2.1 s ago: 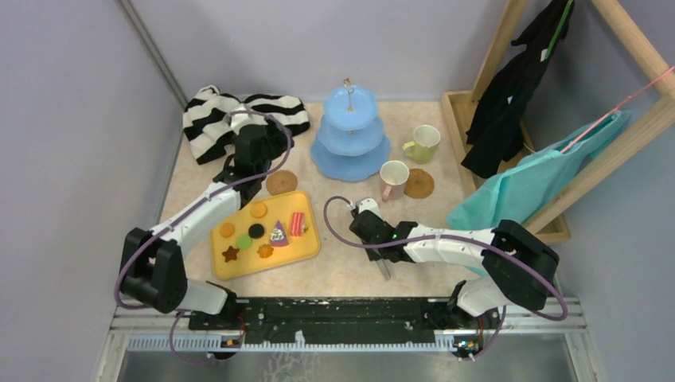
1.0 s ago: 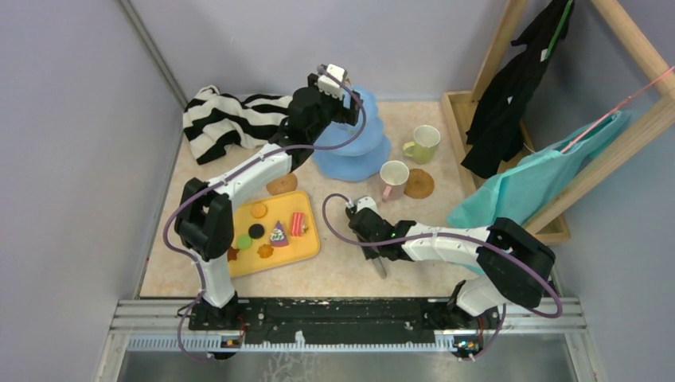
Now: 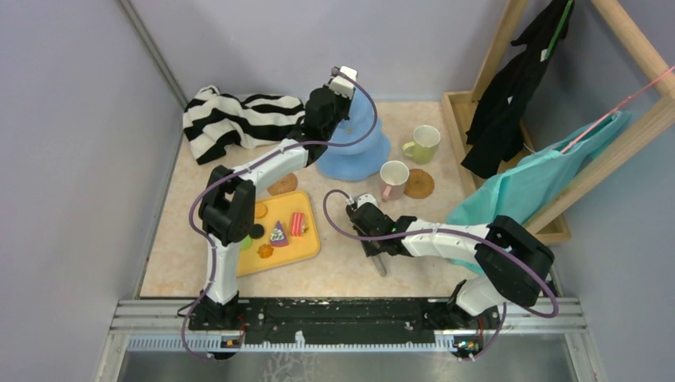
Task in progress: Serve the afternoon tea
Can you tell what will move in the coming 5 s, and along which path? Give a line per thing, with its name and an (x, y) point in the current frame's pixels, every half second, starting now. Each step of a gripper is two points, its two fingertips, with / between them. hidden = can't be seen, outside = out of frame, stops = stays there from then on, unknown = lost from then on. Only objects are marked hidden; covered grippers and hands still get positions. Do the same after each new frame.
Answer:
blue three-tier cake stand: (350, 136) (336, 131) (329, 135) (321, 140) stops
metal tongs with black tips: (367, 242) (367, 242) (367, 242) (366, 242) (365, 242) (364, 242) (364, 244) (360, 246) (346, 244) (330, 247) (318, 249)
robot's left gripper: (342, 90)/(348, 92) (338, 88)/(340, 89) (327, 92)/(329, 93) (312, 95)/(317, 95) (304, 96)/(325, 98) (300, 95)/(328, 96) (296, 91)/(328, 92) (267, 127)/(299, 121) (248, 165)/(277, 154) (241, 173)/(269, 161) (242, 176)/(270, 165)
robot's right gripper: (366, 246)/(371, 244) (366, 246)/(371, 244) (366, 247)/(371, 244) (366, 248)/(371, 245) (363, 247)/(370, 244) (362, 247)/(370, 243) (362, 248)/(369, 244) (364, 254)/(370, 250) (343, 251)/(349, 246) (328, 256)/(336, 250) (320, 260)/(330, 253)

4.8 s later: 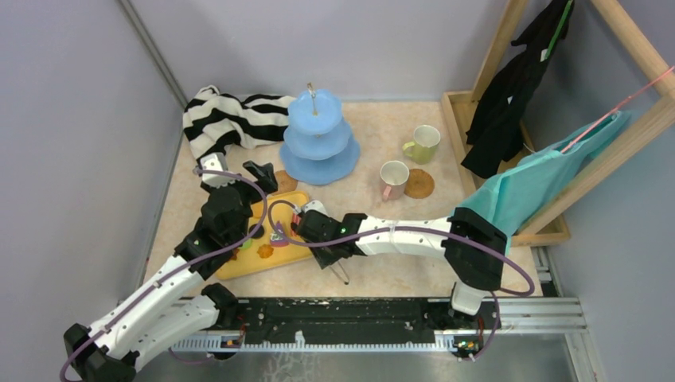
robot's right gripper: (322, 259)/(332, 253) (316, 260)/(327, 253) (315, 263)/(327, 256) (310, 267)/(328, 256) (322, 275)/(341, 260) (318, 273)/(337, 255) (303, 242)/(334, 223) (323, 261)/(348, 243) (322, 270)/(343, 252) (321, 273)/(340, 257) (322, 271)/(333, 261)

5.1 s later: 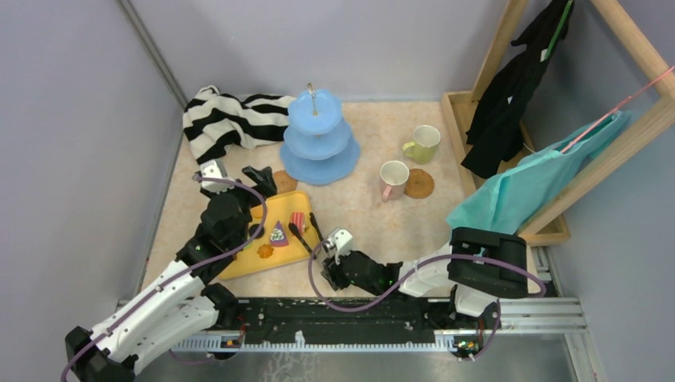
metal tongs with black tips: (315, 250) (312, 248) (308, 247) (305, 246) (302, 245) (304, 243) (307, 238) (323, 220) (346, 196) (358, 168) (351, 155)
red striped cake slice: (298, 223) (299, 221) (295, 221) (290, 221) (286, 220) (288, 217) (289, 213) (302, 195) (331, 168) (345, 142) hidden
robot's right gripper: (322, 270)/(332, 262) (314, 269)/(326, 258) (312, 267)/(319, 259) (310, 264)/(318, 257) (311, 260)/(319, 253) (313, 259)/(322, 252) (317, 257)/(323, 252) (326, 243)/(334, 238) (352, 216)/(360, 212) (362, 186)/(370, 183) (357, 171)/(365, 168)

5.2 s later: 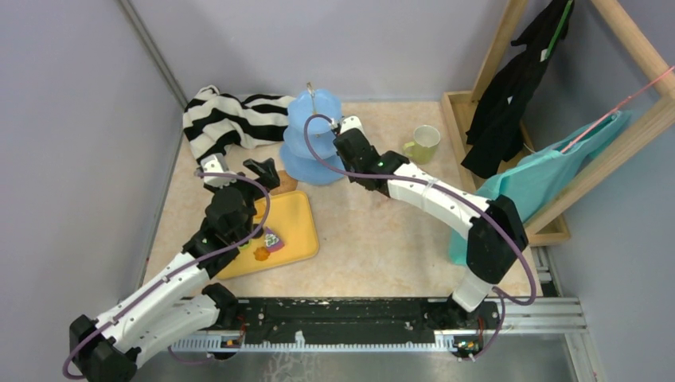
robot's right gripper: (355, 168)/(363, 165) (353, 165)/(360, 162) (350, 158)/(357, 155) (346, 155)/(354, 152) (341, 156)/(356, 150) (345, 164)/(359, 158) (348, 171)/(362, 164) (350, 170)/(364, 162) (354, 171)/(365, 165) (354, 174)/(361, 169) (356, 178)/(360, 176)

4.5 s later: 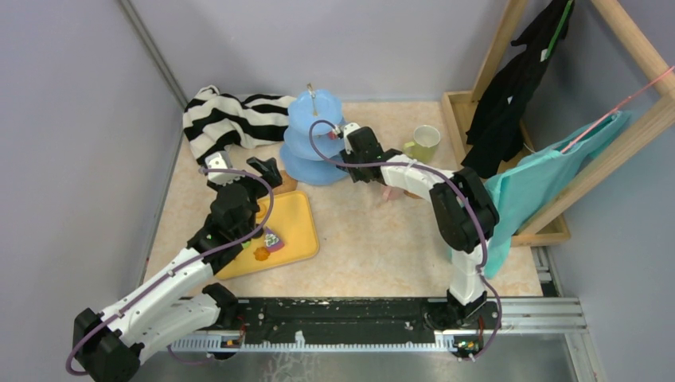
metal tongs with black tips: (354, 157) (356, 156) (356, 155) (356, 156) (339, 185) (323, 214) (323, 223) stops
robot's left gripper: (246, 171)/(272, 158) (246, 172)/(272, 158) (245, 172)/(271, 159) (245, 174)/(271, 161) (242, 173)/(269, 160) (239, 179)/(266, 165) (248, 185)/(276, 174) (252, 187)/(280, 175) stops
robot's right gripper: (354, 173)/(361, 169) (356, 178)/(360, 175) (354, 178)/(356, 177) (351, 180)/(353, 179) (335, 188)/(336, 187) (329, 225)/(330, 223) (340, 246)/(342, 243) (341, 248)/(350, 236) (332, 242)/(339, 234) (337, 254)/(337, 254) (349, 251)/(349, 251)

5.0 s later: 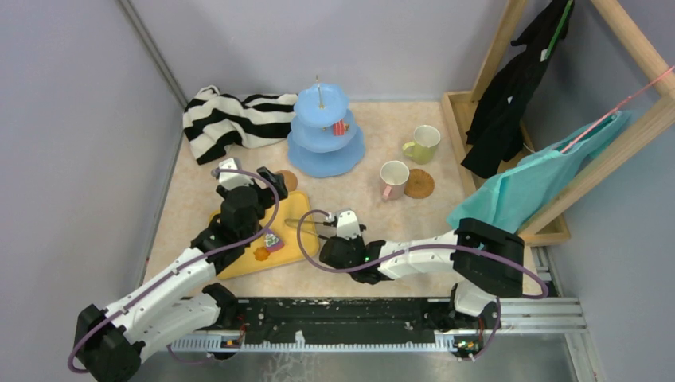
robot's left gripper: (254, 186)/(280, 174) (255, 186)/(282, 174) (255, 185)/(281, 174) (254, 184)/(280, 173) (253, 185)/(279, 173) (250, 185)/(277, 173) (247, 187)/(273, 174) (245, 188)/(271, 175) (242, 192)/(267, 178) stops
robot's right gripper: (348, 251)/(349, 251) (357, 237)/(358, 237) (351, 224)/(352, 223) (344, 216)/(344, 216) (343, 222)/(359, 219) (337, 213)/(357, 212) (313, 208)/(333, 213) (317, 216)/(339, 224) (317, 214)/(338, 222) (315, 211)/(336, 218) (318, 215)/(330, 218)

